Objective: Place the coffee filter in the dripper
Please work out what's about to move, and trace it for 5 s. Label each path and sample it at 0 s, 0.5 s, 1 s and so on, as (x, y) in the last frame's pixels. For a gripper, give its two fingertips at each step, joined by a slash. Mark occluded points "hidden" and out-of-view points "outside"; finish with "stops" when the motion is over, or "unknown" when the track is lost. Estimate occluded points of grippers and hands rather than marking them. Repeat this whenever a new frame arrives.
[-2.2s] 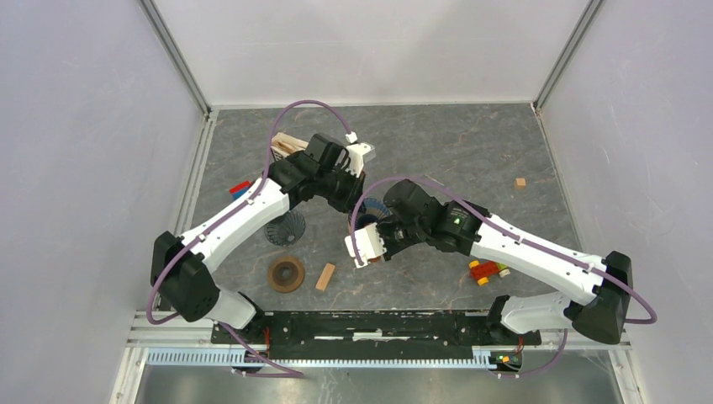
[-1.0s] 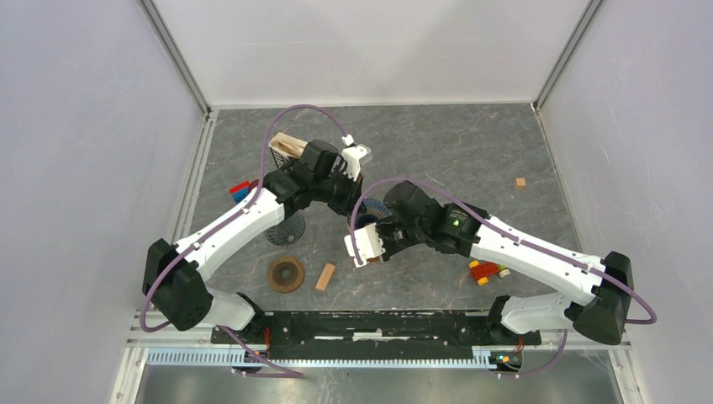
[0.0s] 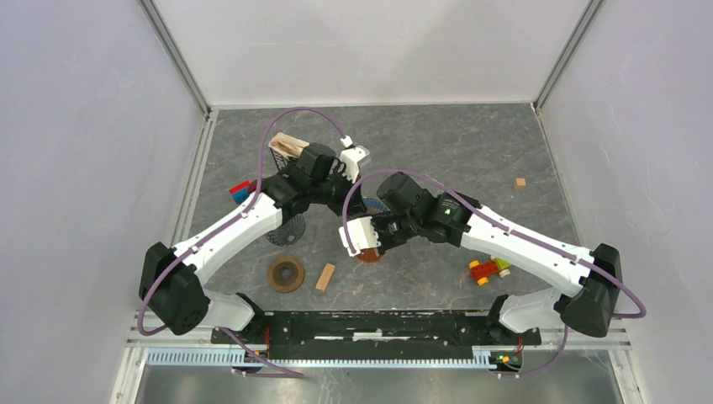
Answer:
robot's right gripper: (371, 237)/(371, 237) (372, 237)/(371, 235) (377, 240)/(373, 229) (380, 243)/(374, 222) (382, 240)/(376, 217) (381, 232)/(379, 223) (377, 232)/(376, 231) (376, 234)/(376, 233) (389, 234)/(384, 219) stops

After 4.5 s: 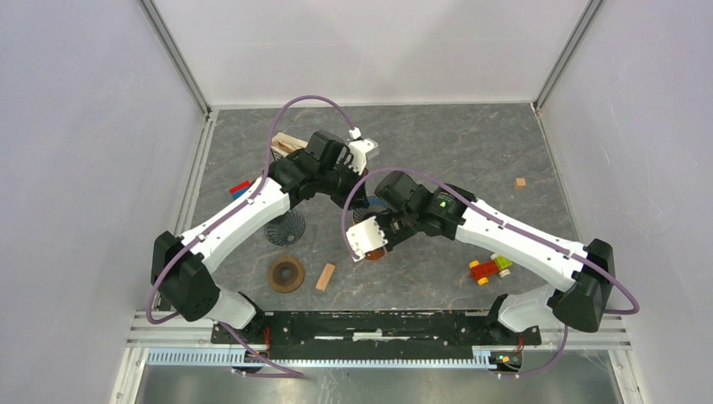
robot's left gripper: (368, 205)/(368, 205) (368, 205)/(368, 205) (368, 205)/(368, 205) (367, 204)/(367, 204) (359, 207)/(364, 212) (355, 206)/(363, 212) (349, 191)/(367, 206) (295, 149)/(312, 154) (300, 149)/(310, 157) stops
robot's right gripper: (389, 228)/(386, 222) (388, 229)/(385, 223) (387, 227)/(385, 222) (387, 226)/(384, 222) (386, 227)/(380, 213) (385, 226)/(378, 208) (389, 228)/(382, 205) (400, 212)/(400, 189) (407, 217)/(406, 195) stops

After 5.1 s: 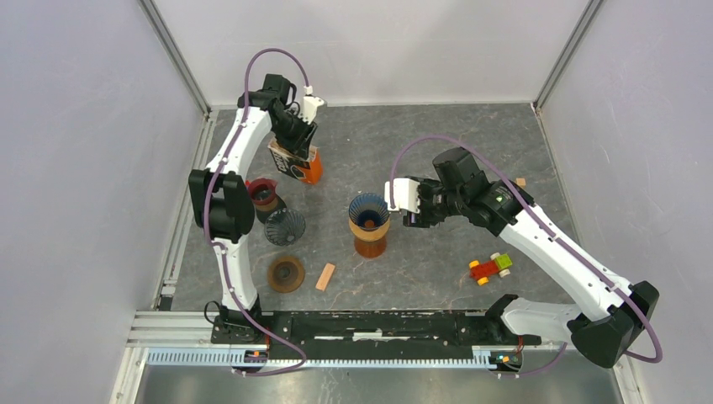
white paper coffee filter: (293, 153) (293, 153) (293, 153) (295, 150) (294, 145) (287, 125) (312, 123) (355, 146) (370, 159) (380, 163) (381, 160)
robot's left gripper: (300, 152)/(307, 158) (301, 154)/(307, 160) (307, 158)/(307, 158) (306, 147)/(306, 147) (298, 141)/(298, 141) (287, 98)/(287, 98) (311, 99)/(311, 99) (349, 122)/(349, 122) (332, 101)/(338, 122) (329, 59)/(350, 72) (314, 7)/(340, 17)
robot's right gripper: (410, 218)/(411, 196) (411, 219)/(411, 197) (411, 220)/(412, 198) (411, 220)/(412, 198) (412, 220)/(412, 198) (410, 216)/(411, 194) (376, 163)/(385, 127) (359, 146)/(363, 127) (384, 162)/(384, 162) (389, 168)/(389, 168) (391, 165)/(391, 165)

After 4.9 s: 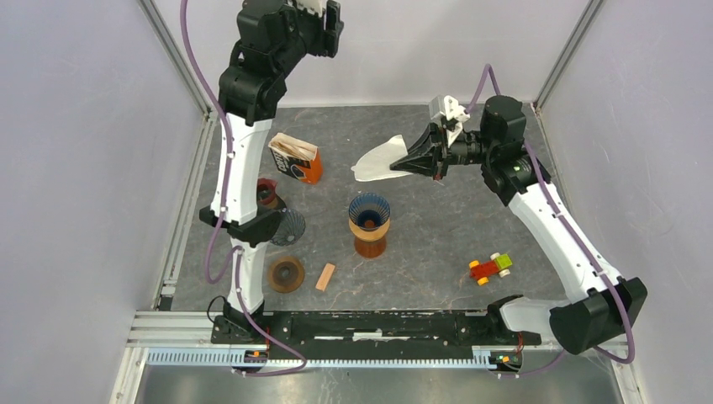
white paper coffee filter: (381, 160) (384, 162) (385, 163) (384, 164) (382, 165) (375, 170) (372, 192) stops
robot's left gripper: (315, 12)/(342, 22) (295, 12)/(322, 22) (284, 62)/(306, 70) (297, 117)/(316, 125) (288, 129)/(306, 136) (312, 128)/(325, 143) (343, 181)/(344, 200) (345, 189)/(346, 208) (345, 187)/(347, 206) (342, 180)/(345, 200) (345, 186)/(347, 205)
robot's right gripper: (390, 165)/(390, 165) (395, 167)/(395, 167) (394, 168)/(394, 168) (393, 168)/(393, 168) (391, 170)/(391, 170) (384, 174)/(384, 174) (381, 194)/(381, 194) stops

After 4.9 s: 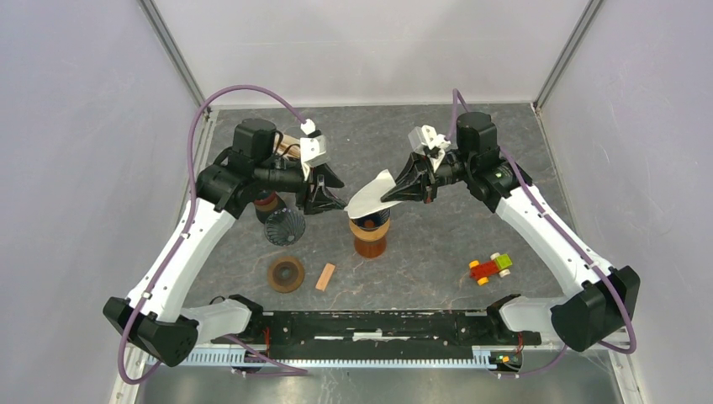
white paper coffee filter: (373, 195) (372, 194) (372, 192) (370, 190) (368, 181) (352, 131) (354, 115) (356, 117) (357, 119) (358, 124) (360, 128)
robot's left gripper: (344, 186)/(347, 205) (345, 186)/(347, 206) (348, 182)/(351, 202) (359, 179)/(360, 193) (365, 181)/(365, 181) (349, 119)/(349, 119) (354, 120)/(354, 120) (356, 120)/(356, 120) (355, 123)/(355, 123) (356, 127)/(356, 127) (357, 129)/(357, 129)
robot's right gripper: (381, 197)/(381, 197) (380, 195)/(380, 195) (380, 194)/(380, 194) (379, 194)/(379, 194) (378, 188)/(378, 185) (376, 131)/(391, 107) (348, 143)/(365, 119) (355, 139)/(368, 122) (359, 135)/(370, 122) (368, 125)/(382, 111) (360, 143)/(376, 128)

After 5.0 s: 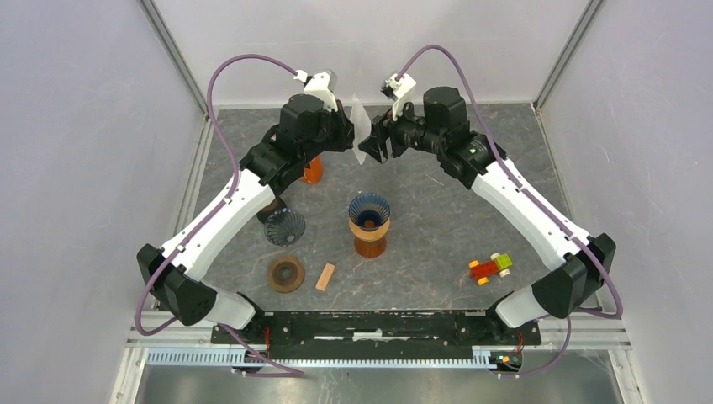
robot's right gripper: (359, 145)/(375, 130) (354, 149)/(370, 132) (353, 145)/(367, 130) (357, 143)/(369, 131) (355, 143)/(363, 135) (353, 145)/(363, 136) (354, 145)/(365, 134) (356, 142)/(366, 133) (355, 147)/(361, 142) (360, 142)/(360, 142) (368, 144)/(368, 144)

